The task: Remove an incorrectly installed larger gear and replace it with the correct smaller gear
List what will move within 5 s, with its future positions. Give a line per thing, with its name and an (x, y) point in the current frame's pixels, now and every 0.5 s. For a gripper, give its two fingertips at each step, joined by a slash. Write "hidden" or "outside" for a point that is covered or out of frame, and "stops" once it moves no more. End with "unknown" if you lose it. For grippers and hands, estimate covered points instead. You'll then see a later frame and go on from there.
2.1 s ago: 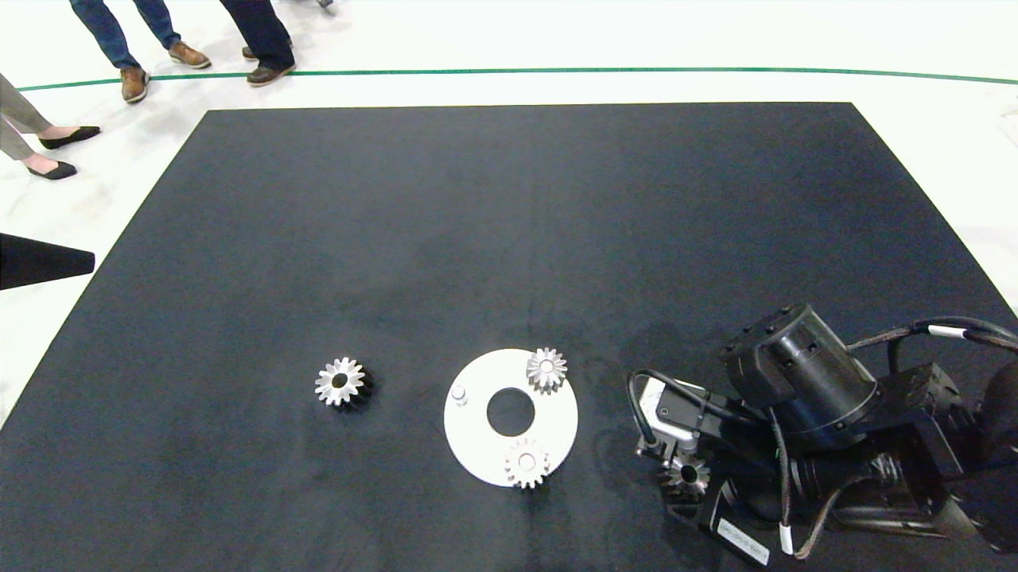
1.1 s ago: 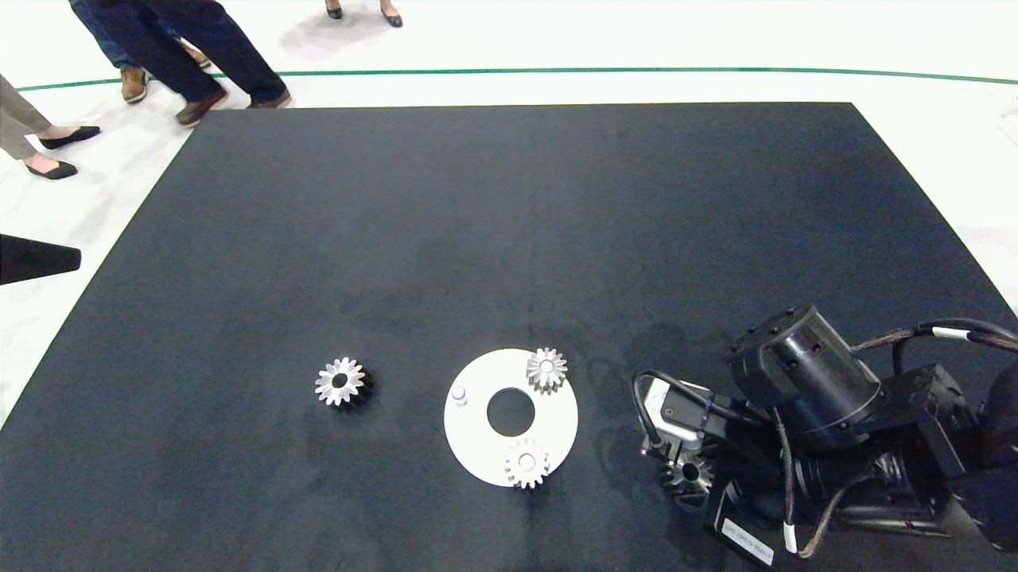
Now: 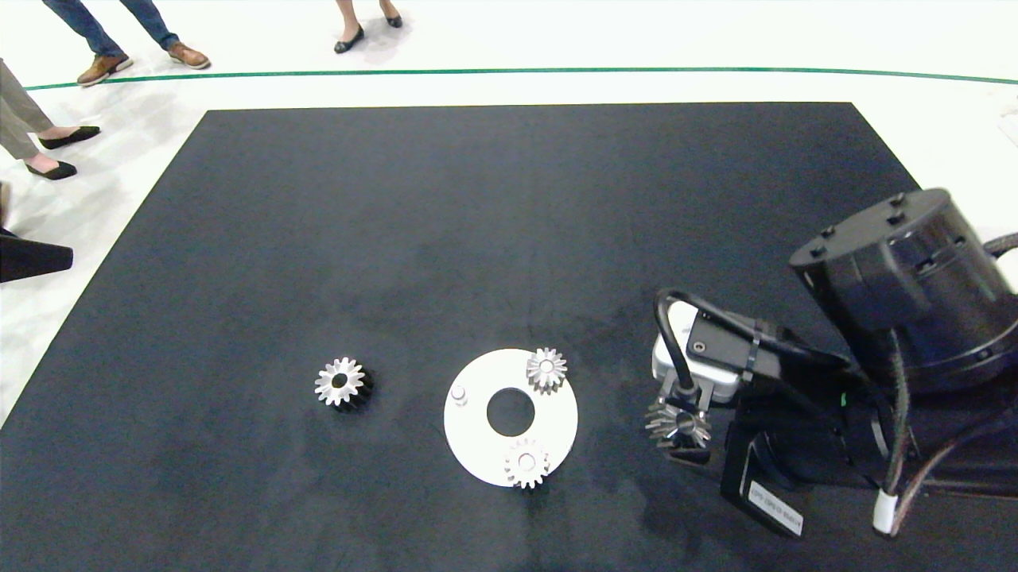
small silver gear: (678, 424) (611, 358) (539, 346) (507, 354) (477, 365) (463, 374) (459, 381) stops
robot's right gripper: (672, 435)/(679, 414) (606, 365)/(615, 345) (535, 353)/(544, 334) (498, 364)/(508, 345) (469, 373)/(479, 354) (452, 387)/(462, 368) stops

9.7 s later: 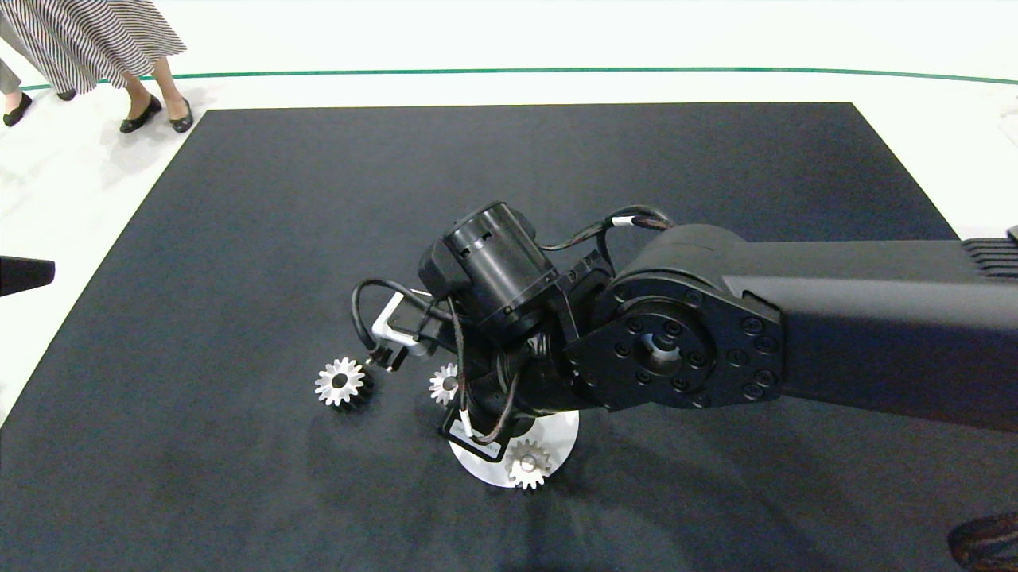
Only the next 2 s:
robot's right gripper: (455, 397)/(464, 380) (456, 400)/(465, 382) (439, 435)/(485, 346) (445, 420)/(494, 332) (522, 355)/(594, 283)

